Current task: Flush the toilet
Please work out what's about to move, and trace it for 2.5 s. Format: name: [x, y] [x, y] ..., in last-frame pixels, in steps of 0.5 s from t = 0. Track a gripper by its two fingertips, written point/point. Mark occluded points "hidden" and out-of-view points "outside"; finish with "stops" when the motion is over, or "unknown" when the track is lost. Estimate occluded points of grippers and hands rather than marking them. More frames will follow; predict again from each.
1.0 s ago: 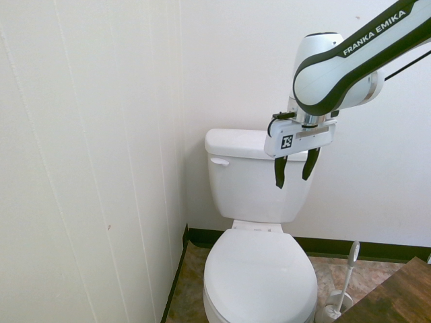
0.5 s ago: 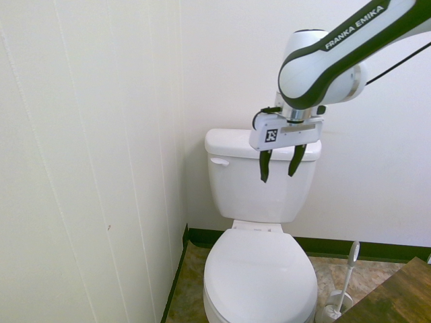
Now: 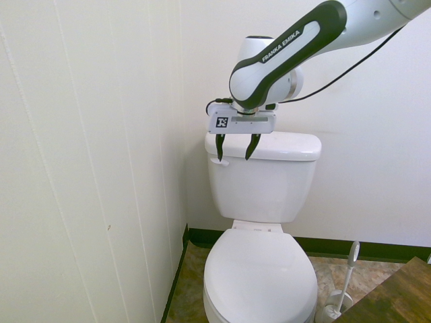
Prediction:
robot gripper: [220, 161]/[246, 159] [213, 157]/[237, 156] [210, 153]/[226, 153] [213, 154]/[222, 154] [216, 158]/[217, 158] [215, 164]/[217, 164]

